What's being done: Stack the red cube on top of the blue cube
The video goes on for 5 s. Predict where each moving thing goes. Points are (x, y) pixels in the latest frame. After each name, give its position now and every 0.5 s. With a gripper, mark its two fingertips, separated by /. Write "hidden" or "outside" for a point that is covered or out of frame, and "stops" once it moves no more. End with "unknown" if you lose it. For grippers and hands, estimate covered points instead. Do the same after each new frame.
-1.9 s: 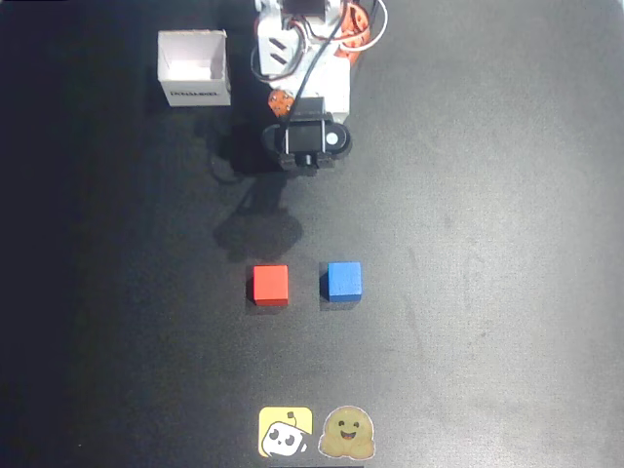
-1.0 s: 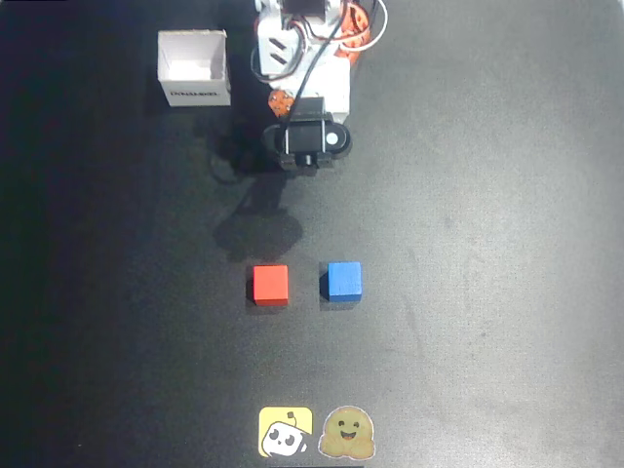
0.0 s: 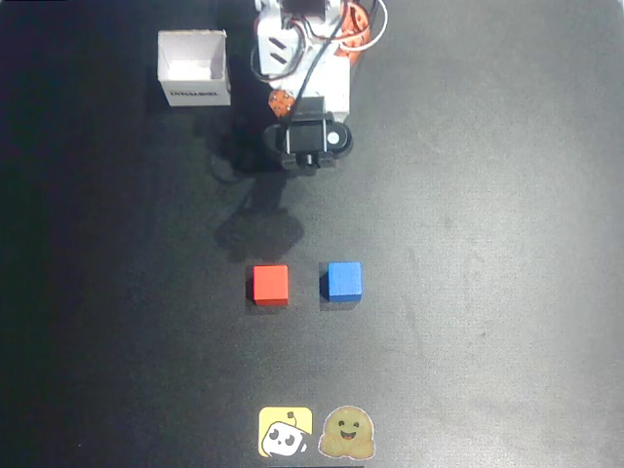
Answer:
robot gripper: (305, 156)/(315, 156) (281, 201)/(294, 202) (257, 246)/(273, 248) (244, 249)/(279, 253) (239, 246)/(280, 251) (240, 274)/(282, 279) (246, 278)/(287, 282) (254, 281)/(291, 284) (255, 277)/(291, 280) (270, 273)/(305, 274) (305, 270)/(340, 269)

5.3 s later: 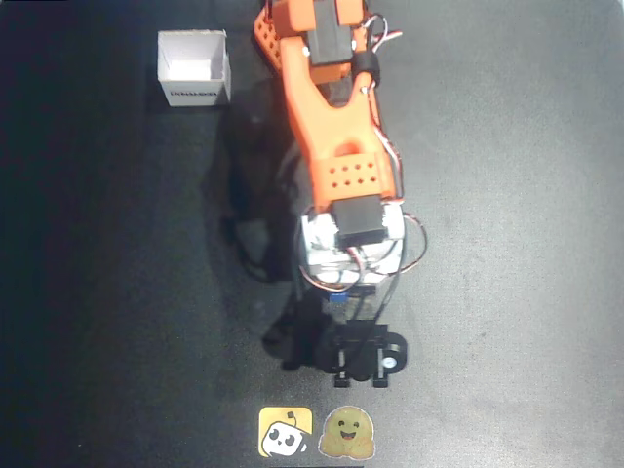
robot gripper: (328, 272)/(363, 268) (334, 277)/(370, 272) (329, 277)/(364, 273) (323, 277)/(358, 273) (326, 281)/(361, 277) (328, 282)/(363, 278) (319, 282)/(364, 278) (327, 300)/(370, 297) (341, 306)/(370, 305) (326, 255)/(346, 255) (310, 203)/(321, 204)

